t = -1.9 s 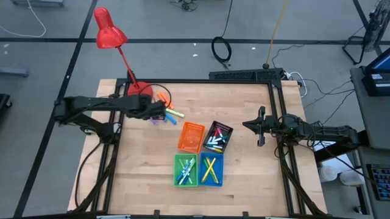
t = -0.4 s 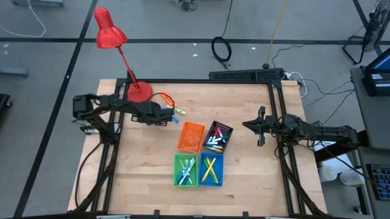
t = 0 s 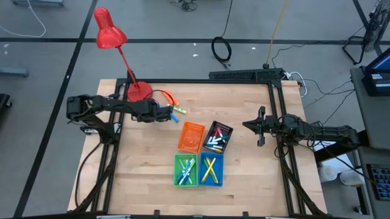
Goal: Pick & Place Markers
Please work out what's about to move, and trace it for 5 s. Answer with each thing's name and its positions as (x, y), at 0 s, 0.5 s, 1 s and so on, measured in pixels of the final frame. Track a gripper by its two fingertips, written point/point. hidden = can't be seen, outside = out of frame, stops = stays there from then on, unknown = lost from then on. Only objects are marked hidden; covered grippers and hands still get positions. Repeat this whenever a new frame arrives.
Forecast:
robot's left gripper: (147, 114)/(155, 115) (141, 120)/(150, 120) (146, 119)/(154, 120) (152, 121)/(159, 125) (151, 127)/(159, 130) (148, 121)/(156, 123) (146, 117)/(154, 117) (145, 115)/(153, 115) (149, 116)/(151, 117) (158, 118)/(160, 119) (180, 122)/(182, 123)

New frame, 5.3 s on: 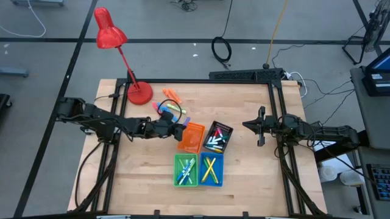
purple marker: (182, 125) (189, 133) (192, 137) stops
pink marker: (158, 111) (158, 111) (158, 111) (158, 111) hidden (158, 111) (157, 112) (155, 116) hidden (167, 120) (182, 126)
robot's left gripper: (185, 125)/(186, 126) (192, 129)/(194, 131) (191, 126)/(194, 129) (158, 116)/(162, 117) (155, 111)/(160, 111) (155, 111)/(162, 111) (155, 113)/(159, 114) (151, 116)/(154, 117) (152, 117)/(155, 118) (164, 122)/(167, 124) (181, 129)/(183, 131)

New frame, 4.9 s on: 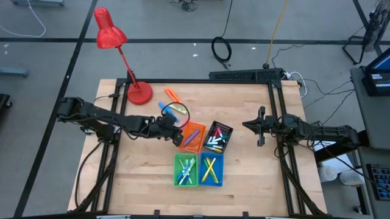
pink marker: (181, 126) (186, 128) (191, 131) (194, 133) (194, 137) (194, 139) stops
robot's left gripper: (181, 128)/(183, 130) (185, 130)/(187, 132) (192, 135)/(193, 138) (192, 133)/(194, 136) (191, 135)/(193, 138) (185, 127)/(189, 133) (163, 113)/(169, 116) (161, 111)/(166, 112) (161, 109)/(166, 109) (161, 111)/(166, 111) (159, 117)/(164, 119)

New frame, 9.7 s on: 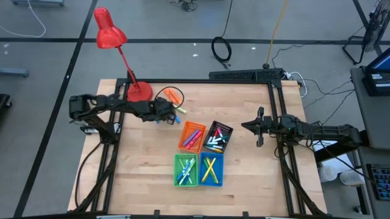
blue marker: (163, 116) (180, 121) (186, 127) (190, 129) (191, 135) (190, 135) (193, 138) stops
robot's left gripper: (163, 112)/(165, 113) (181, 120)/(183, 121) (187, 126)/(188, 128) (190, 129)/(191, 130) (189, 130)/(191, 131) (191, 130)/(193, 132) (188, 126)/(193, 131) (167, 112)/(174, 116) (170, 112)/(177, 114) (160, 115)/(168, 117) (164, 111)/(171, 114)

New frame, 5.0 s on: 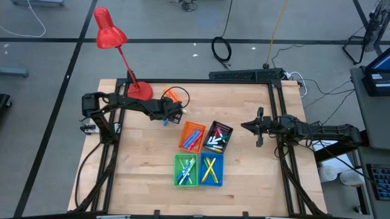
blue marker: (168, 117) (168, 117) (169, 117) (169, 117) (169, 117) (169, 117) (169, 117) (168, 116) (169, 117) (175, 120) (190, 129)
robot's left gripper: (164, 111)/(171, 114) (165, 112)/(172, 116) (165, 113)/(172, 116) (165, 113)/(172, 116) (166, 113)/(172, 116) (168, 114)/(170, 115) (167, 114)/(170, 115) (168, 113)/(171, 115) (168, 112)/(171, 113) (175, 115)/(177, 116) (191, 129)/(193, 131)

